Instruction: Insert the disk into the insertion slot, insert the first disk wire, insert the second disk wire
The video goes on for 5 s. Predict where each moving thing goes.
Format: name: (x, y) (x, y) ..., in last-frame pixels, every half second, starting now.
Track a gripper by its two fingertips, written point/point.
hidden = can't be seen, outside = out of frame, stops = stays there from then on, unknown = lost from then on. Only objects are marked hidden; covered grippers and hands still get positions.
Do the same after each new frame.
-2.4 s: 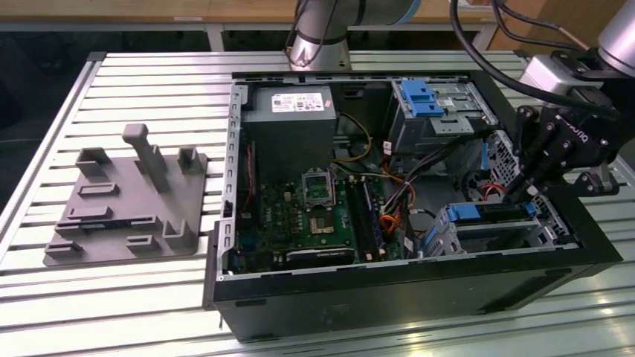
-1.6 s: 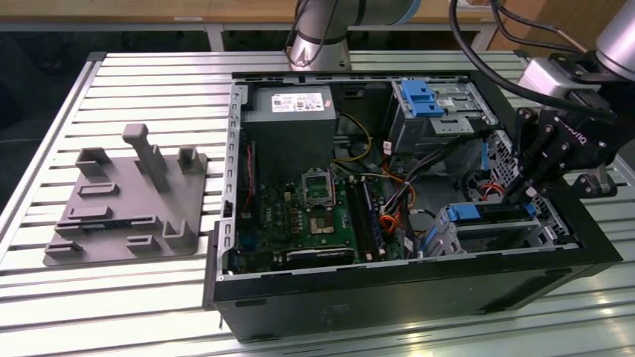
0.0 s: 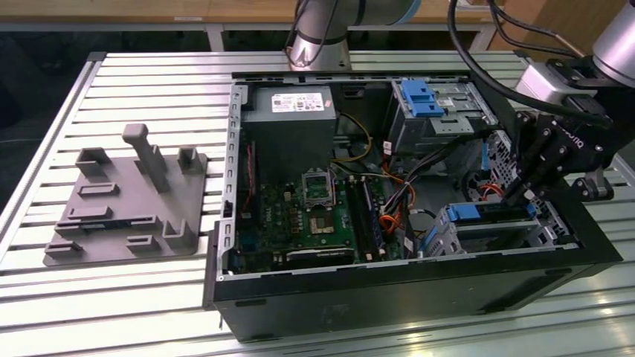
gripper: (510, 201)/(513, 205) (510, 201)/(513, 206) (509, 202)/(512, 206) (509, 203)/(511, 207) (508, 204)/(511, 209) (507, 206)/(511, 211) (506, 197)/(518, 214) (513, 185)/(528, 206) (524, 171)/(540, 192) (528, 166)/(545, 188) (528, 166)/(545, 188)

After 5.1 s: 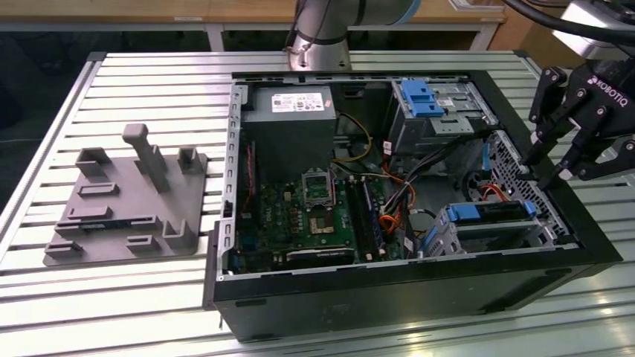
gripper: (528, 166)/(545, 188) (528, 166)/(545, 188) (528, 166)/(545, 188) (526, 164)/(543, 185) (521, 156)/(537, 175) (515, 147)/(530, 165) (510, 145)/(526, 163) (505, 146)/(521, 162) (498, 138)/(513, 153) (487, 141)/(502, 155) (478, 142)/(493, 156)

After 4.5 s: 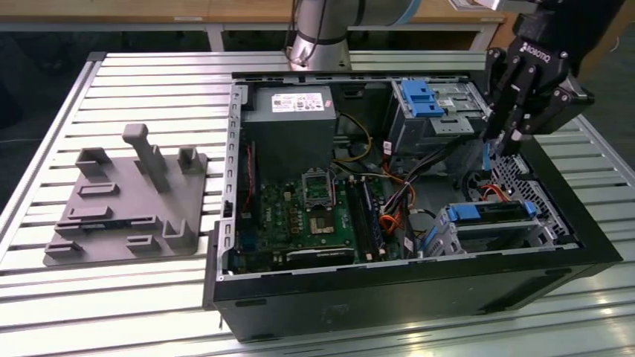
gripper: (487, 141)/(502, 155) (478, 142)/(493, 156) (475, 141)/(489, 154) (475, 144)/(490, 156) (479, 150)/(496, 161) (476, 155)/(492, 166) (476, 160)/(492, 170) (476, 162)/(493, 172) (477, 164)/(494, 174) stops

